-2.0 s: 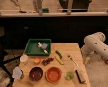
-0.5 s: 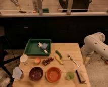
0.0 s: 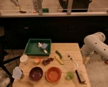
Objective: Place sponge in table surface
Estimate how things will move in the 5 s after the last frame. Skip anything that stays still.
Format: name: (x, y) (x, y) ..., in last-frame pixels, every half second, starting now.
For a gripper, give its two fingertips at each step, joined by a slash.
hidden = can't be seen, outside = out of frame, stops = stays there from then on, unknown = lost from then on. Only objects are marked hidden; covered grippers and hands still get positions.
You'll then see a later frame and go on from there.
robot's right gripper: (84, 63)/(81, 51) (84, 63)/(81, 51) (84, 63)/(81, 51) (84, 63)/(80, 51) (82, 61)/(74, 50) (77, 61)/(67, 51) (74, 62)/(62, 54) (74, 61)/(62, 54) (69, 54)/(58, 48) (65, 49)/(55, 45) (61, 49)/(50, 45)

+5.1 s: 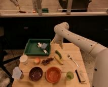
blue sponge: (44, 46) (44, 46) (44, 46) (44, 46) (44, 46) (44, 46) (44, 46) (44, 46) (44, 46) (43, 46) (42, 46)
robot's right gripper: (61, 49)/(51, 45) (62, 49)/(51, 45) (58, 46)/(48, 43) (55, 45)/(45, 42) (50, 46)/(41, 43) (49, 47)/(39, 43) (49, 48)/(40, 44) (47, 49)/(38, 45) (45, 49)/(38, 46) (43, 48)/(42, 47) (43, 47)/(42, 47)

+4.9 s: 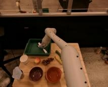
blue sponge: (42, 46) (42, 45) (43, 43) (44, 40) (47, 40) (50, 40) (56, 41) (61, 42) (63, 44) (64, 45) (66, 47)
robot's right gripper: (43, 47)/(42, 47) (43, 46)/(42, 46) (43, 43)/(42, 43) (45, 42)/(45, 42) (48, 41)/(47, 41) (51, 41)/(50, 40) (57, 41)/(56, 41) (62, 43)/(61, 42) (65, 45)/(64, 44) (66, 46)/(66, 45) (67, 48)/(66, 48)

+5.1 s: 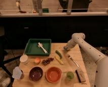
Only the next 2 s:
robot's right gripper: (67, 49)/(66, 48) (67, 50)/(67, 49) (67, 50)/(67, 49) (67, 50)/(67, 49) (68, 51)/(66, 48)

